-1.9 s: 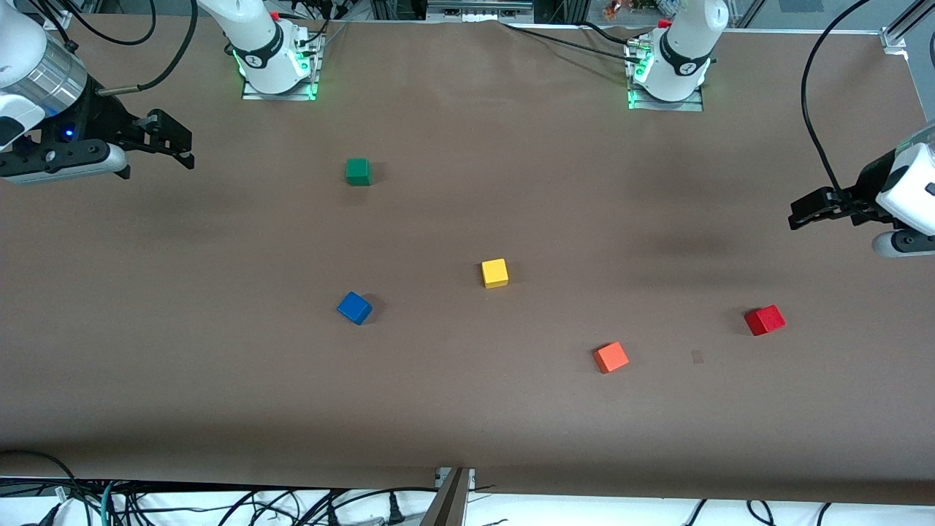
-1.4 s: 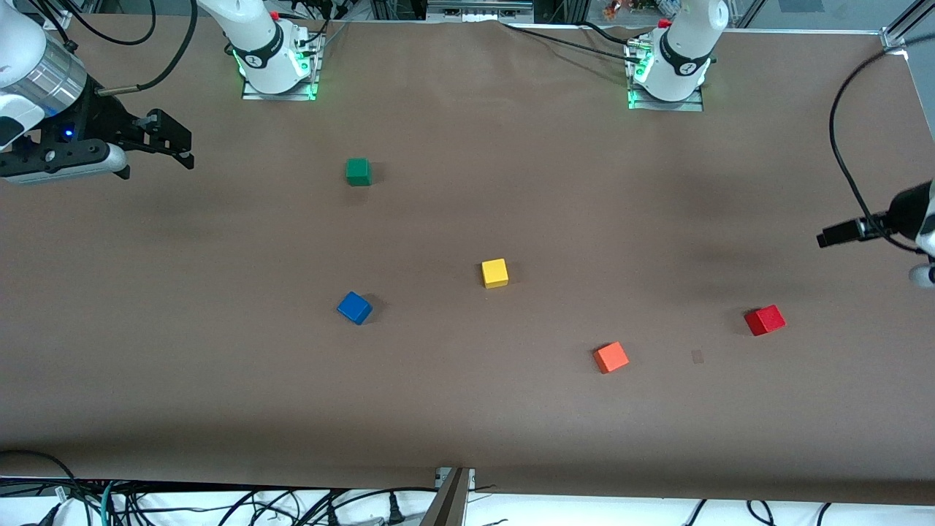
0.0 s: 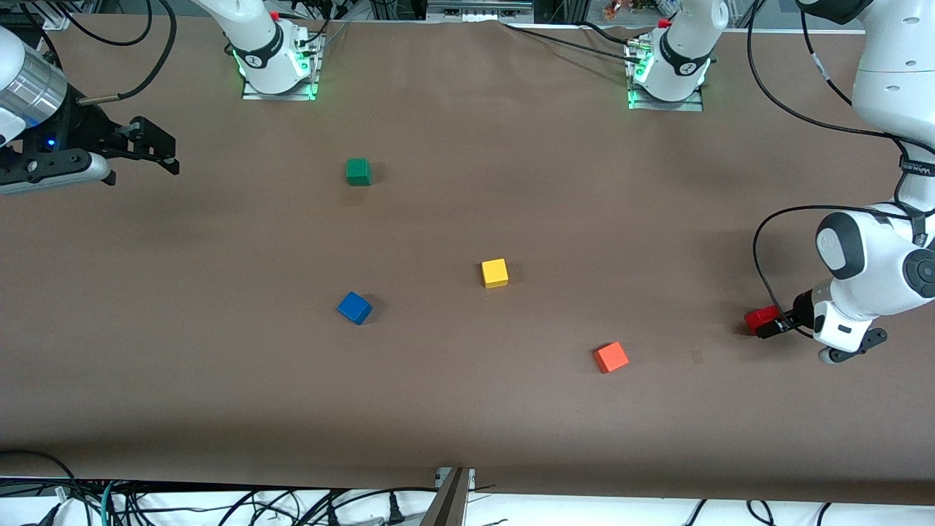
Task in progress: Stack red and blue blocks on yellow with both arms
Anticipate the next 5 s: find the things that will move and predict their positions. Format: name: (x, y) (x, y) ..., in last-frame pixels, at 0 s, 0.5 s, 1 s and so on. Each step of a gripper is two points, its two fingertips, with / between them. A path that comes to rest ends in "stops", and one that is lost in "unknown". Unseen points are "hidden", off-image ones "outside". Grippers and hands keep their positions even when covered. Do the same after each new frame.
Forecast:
red block: (764, 320) (759, 323) (719, 318) hidden hidden hidden (495, 266) stops
robot's left gripper: (759, 333)/(791, 318) (757, 329)/(777, 320) (726, 329)/(746, 322) (572, 286)/(598, 282) (488, 254)/(511, 249) (486, 264)/(509, 261) (476, 264)/(499, 262) (479, 268)/(502, 266) (483, 272)/(506, 270) (480, 272)/(509, 268) (499, 288)/(541, 276)

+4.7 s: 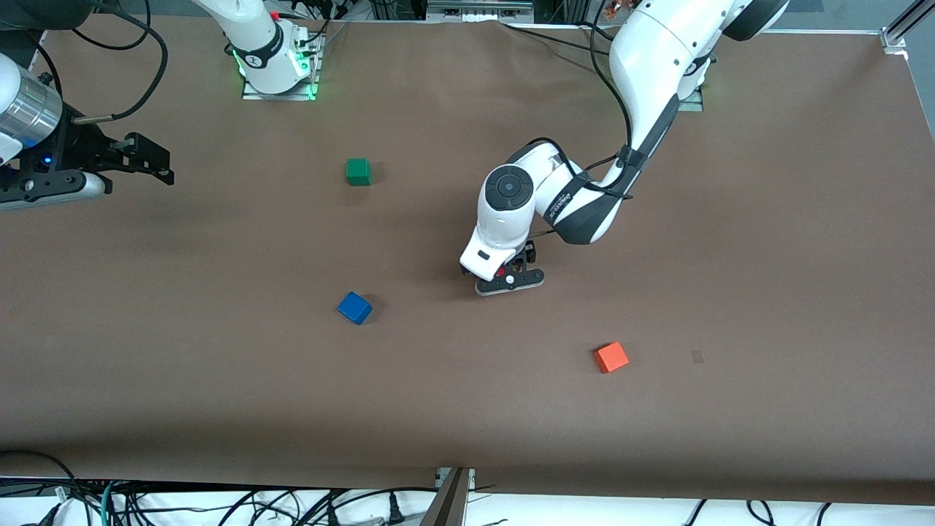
robot's left gripper: (477, 272)/(513, 266) (539, 303)/(584, 289) (726, 284)/(783, 278) (797, 270)/(857, 271) (779, 254)/(841, 256) (779, 222)/(839, 222) (781, 224)/(840, 223) (780, 224)/(840, 224) (779, 225)/(838, 225) stops

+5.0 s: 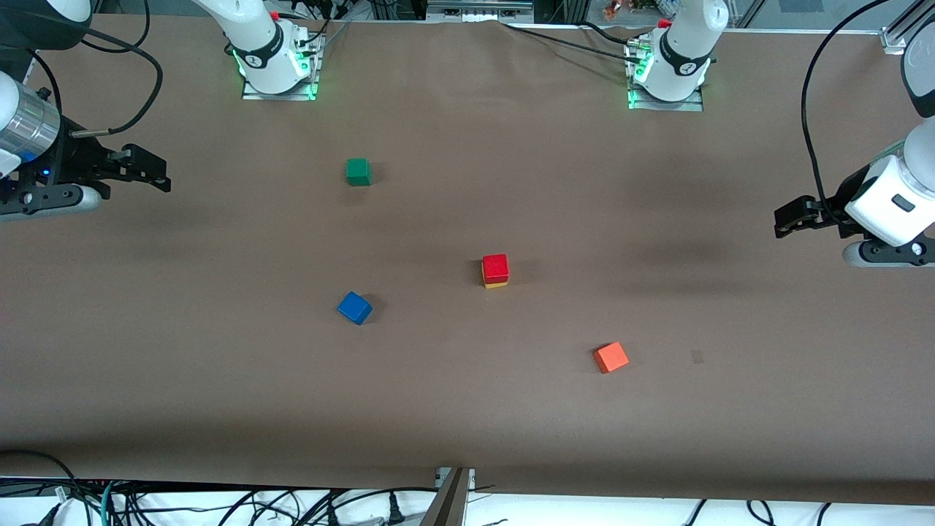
robot's right gripper: (111, 193)/(166, 187) (111, 193)/(167, 187) (117, 196)/(172, 189) (130, 196)/(186, 186) (144, 204)/(199, 192) (154, 206)/(210, 194) (181, 225)/(233, 211) (213, 256)/(264, 245) (258, 282)/(305, 275) (298, 299)/(338, 307) (322, 303)/(360, 315)

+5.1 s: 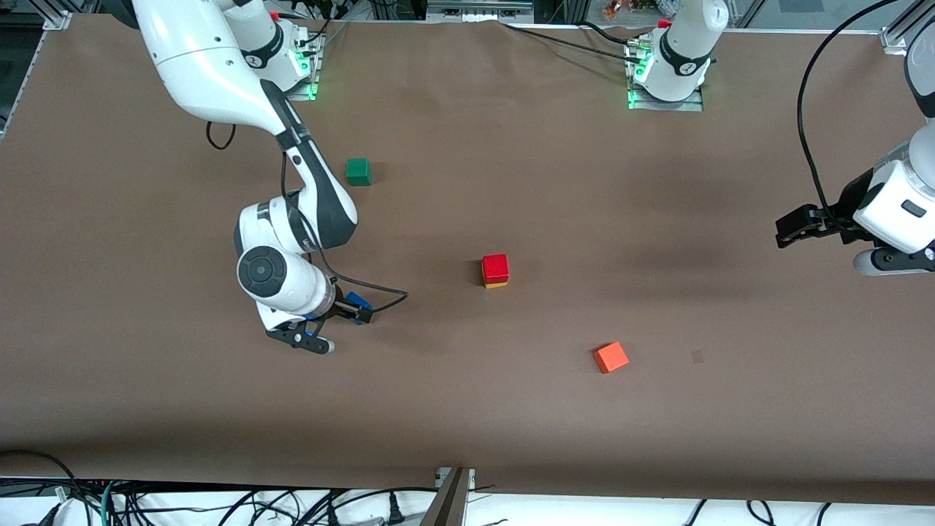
blue block: (356, 308) (358, 311) (359, 311) (397, 291) hidden hidden hidden hidden hidden hidden hidden
robot's right gripper: (324, 304)/(361, 316) (340, 303)/(376, 315) (345, 307)/(367, 314) (379, 288)/(403, 292) (467, 248)/(492, 245) (479, 255)/(504, 250) (479, 264)/(504, 259) (481, 264)/(505, 258) (480, 264)/(504, 259) (474, 263)/(510, 257) (416, 259)/(464, 259)

